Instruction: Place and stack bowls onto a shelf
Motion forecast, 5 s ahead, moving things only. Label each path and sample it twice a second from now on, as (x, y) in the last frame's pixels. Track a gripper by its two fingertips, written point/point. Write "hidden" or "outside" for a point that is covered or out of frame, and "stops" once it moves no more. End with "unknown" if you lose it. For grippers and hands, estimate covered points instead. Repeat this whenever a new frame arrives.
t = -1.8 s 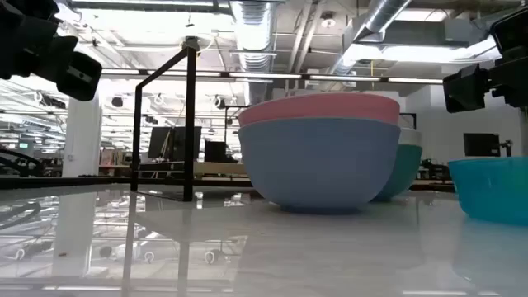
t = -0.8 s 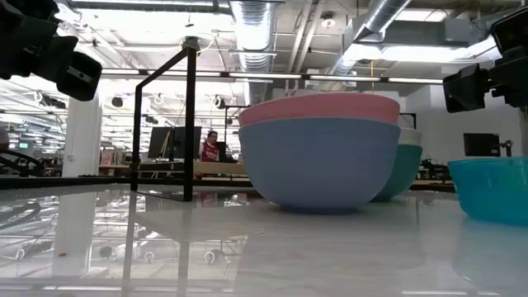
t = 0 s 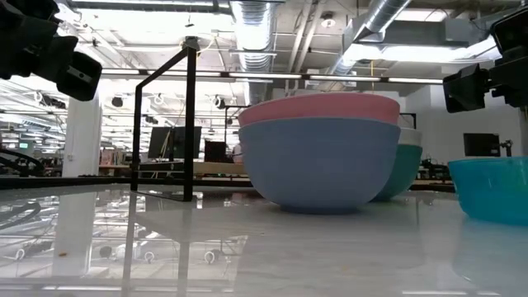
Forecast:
robot's left gripper: (77, 42)/(63, 32) (95, 48)/(85, 37) (121, 46)/(118, 35) (126, 22)/(123, 12) outside outside outside outside outside stops
robot's right gripper: (490, 77)/(444, 91) (493, 85)/(446, 93) (472, 85)/(433, 89) outside outside outside outside (392, 40)/(402, 52) (406, 101)/(425, 105) (407, 141)/(427, 143) (406, 148)/(416, 150)

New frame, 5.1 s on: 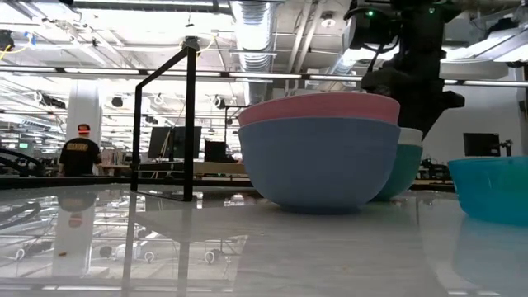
white bowl: (371, 157) (380, 152) (362, 125) (327, 77) (291, 53) (242, 68) (225, 120) (224, 121) stops
robot's right gripper: (408, 148)/(414, 149) (396, 135)/(397, 136) (387, 122)/(388, 122) (351, 81)/(352, 82) (315, 62)/(316, 63) (269, 79)/(270, 80) (263, 125)/(264, 125) (257, 123)/(258, 124) (253, 121)/(255, 122) stops

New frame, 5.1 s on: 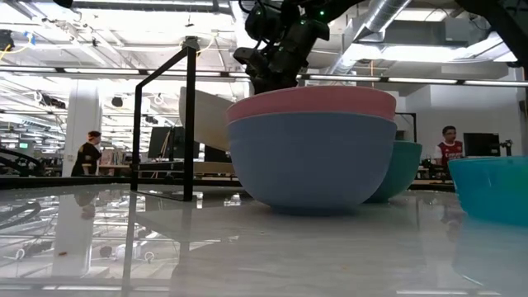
white bowl: (220, 120) (222, 130) (221, 140) stops
dark green bowl: (368, 172) (368, 172) (368, 172) (368, 172) (368, 172) (368, 172) (368, 172) (369, 157) (370, 120) (311, 73) (252, 69)
light blue bowl: (312, 163) (312, 163) (312, 163) (312, 163) (312, 163) (312, 163) (312, 163) (309, 162) (300, 160) stops
pink bowl: (312, 138) (312, 138) (312, 138) (312, 138) (312, 138) (312, 138) (312, 138) (309, 136) (300, 131) stops
robot's left gripper: outside outside outside outside outside outside (152, 10)/outside (150, 20)/outside stops
robot's right gripper: (251, 121)/(253, 122) (252, 125)/(253, 126) (250, 124)/(255, 127) (249, 90)/(264, 102) (360, 63)/(374, 64) (423, 83)/(443, 90) (405, 125)/(427, 132) (403, 161)/(421, 163) (415, 145)/(416, 145) (333, 73)/(334, 73) (272, 77)/(273, 78)

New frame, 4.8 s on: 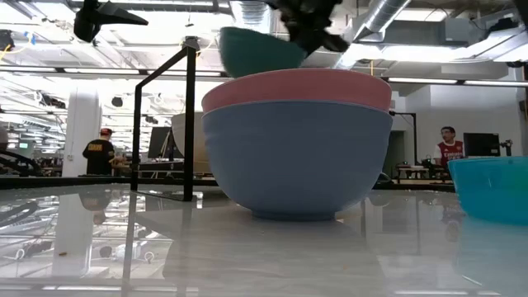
dark green bowl: (262, 57) (238, 87) (230, 87) (223, 101) (222, 114) (221, 128) (221, 134) (221, 134) (221, 134) (221, 129) (221, 126)
robot's right gripper: (288, 69)/(289, 70) (265, 97)/(266, 97) (256, 99)/(257, 100) (248, 113)/(249, 113) (249, 117)/(250, 118) (245, 113)/(254, 118) (243, 79)/(248, 84) (240, 104)/(240, 104) (244, 108)/(244, 108) (238, 104)/(238, 104) (237, 97)/(238, 98)

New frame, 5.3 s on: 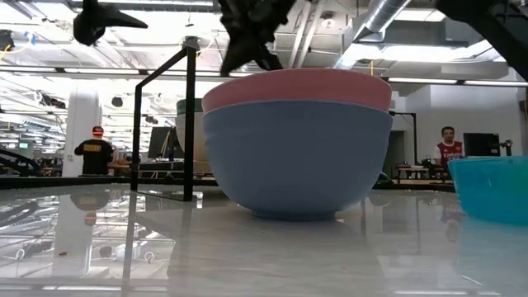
robot's left gripper: (149, 27)/outside (152, 38)/(160, 12) (152, 38)/(160, 12) (152, 39)/(161, 14) (153, 11)/outside outside outside (123, 5)/outside (117, 30)/(123, 3) stops
robot's right gripper: (223, 70)/(224, 71) (200, 81)/(200, 82) (191, 84)/(192, 85) (191, 89)/(192, 89) (196, 49)/(197, 50) outside outside outside outside outside outside

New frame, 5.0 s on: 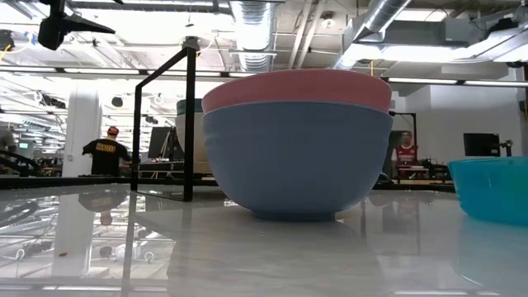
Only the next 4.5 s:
robot's left gripper: (116, 32)/(123, 6) (113, 34)/(121, 10) (113, 34)/(121, 10) (113, 34)/(121, 11) (115, 33)/(122, 8) (114, 33)/(122, 9) (114, 34)/(122, 9) (115, 33)/(122, 8) (116, 27)/outside (114, 14)/outside

